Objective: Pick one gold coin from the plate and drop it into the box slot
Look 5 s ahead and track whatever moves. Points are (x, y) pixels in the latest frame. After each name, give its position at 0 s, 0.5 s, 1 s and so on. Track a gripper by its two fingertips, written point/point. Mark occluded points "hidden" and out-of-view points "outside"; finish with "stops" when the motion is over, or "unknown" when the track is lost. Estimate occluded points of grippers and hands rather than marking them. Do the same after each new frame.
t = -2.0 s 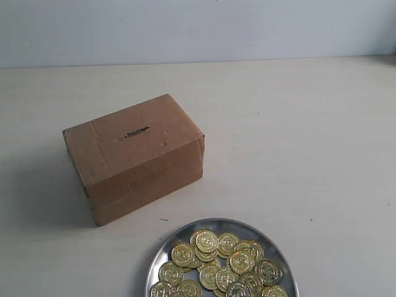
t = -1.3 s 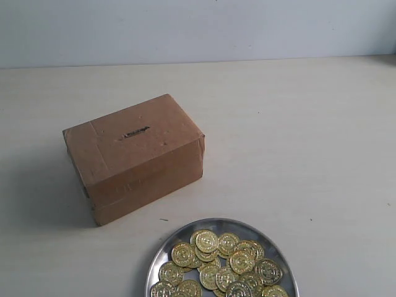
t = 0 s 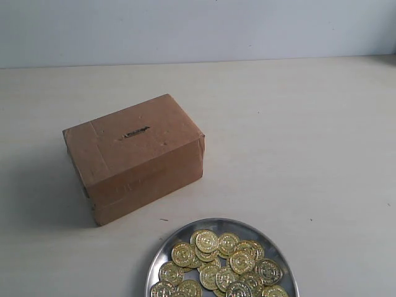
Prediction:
robot's right gripper: outside outside outside (330, 124)/(330, 123) (274, 220)/(274, 220) outside outside outside outside outside outside

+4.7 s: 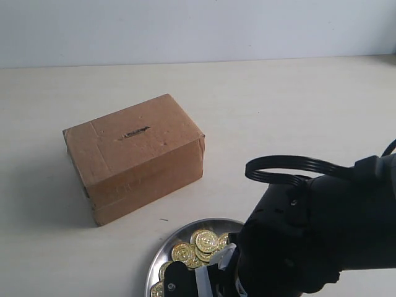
robot's right gripper: outside outside outside outside outside outside outside outside outside/(234, 283) stops

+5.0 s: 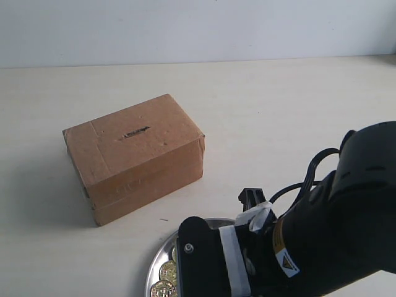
robot's left gripper: outside outside outside (36, 226)/(36, 226) (70, 271)/(87, 264) (97, 253)/(135, 242) (130, 259)/(174, 254) (137, 261)/(168, 252) (101, 221)/(101, 220) (56, 191)/(57, 192) (74, 194)/(74, 194)
robot's right gripper: outside/(232, 282) outside/(222, 274) outside/(210, 264) (200, 296)/(199, 254) (200, 296)/(199, 254) (195, 291)/(194, 250) (186, 284)/(187, 243) (181, 278)/(182, 238) stops

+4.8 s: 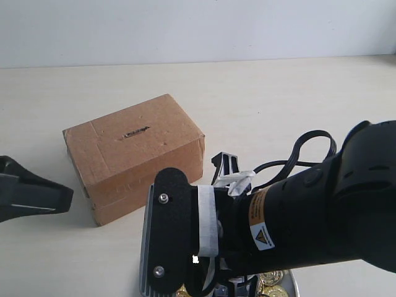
gold coin: hidden hidden hidden hidden hidden hidden hidden hidden hidden (144, 145) (128, 119)
robot's left gripper: (74, 200)/(74, 200) (97, 231)/(97, 231) (120, 235)/(134, 229) (146, 239)/(162, 229) (167, 249)/(188, 244) (173, 249)/(188, 245) (177, 244)/(190, 240) (184, 244)/(186, 243) (180, 244)/(181, 244) (163, 189)/(163, 189) (130, 106)/(131, 107)
robot's right gripper: (180, 278)/(182, 237) (179, 277)/(181, 236) (172, 268)/(176, 227) (171, 269)/(177, 228) (172, 271)/(177, 231) (172, 271)/(177, 231) (171, 270)/(177, 230) (171, 269)/(176, 229) (176, 277)/(184, 221) (204, 231)/(205, 226) (207, 242)/(208, 241)

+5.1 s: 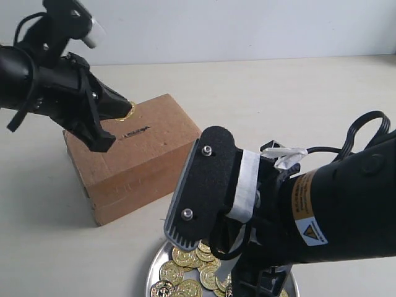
gold coin: (124, 111) (124, 110) (133, 126) (136, 130) hidden hidden hidden hidden hidden hidden hidden
robot's left gripper: (133, 111)/(134, 113) (133, 110)/(133, 111) (140, 125)/(140, 126) (142, 133)/(142, 134) (136, 114)/(144, 129) (112, 55)/(113, 55) (7, 84)/(7, 84) outside stops
robot's right gripper: (208, 242)/(208, 241) (208, 242)/(208, 242) (208, 242)/(208, 242) (208, 242)/(208, 242) (208, 242)/(208, 242) (188, 225)/(188, 224) (257, 110)/(258, 110) (390, 15)/(390, 15) outside outside outside

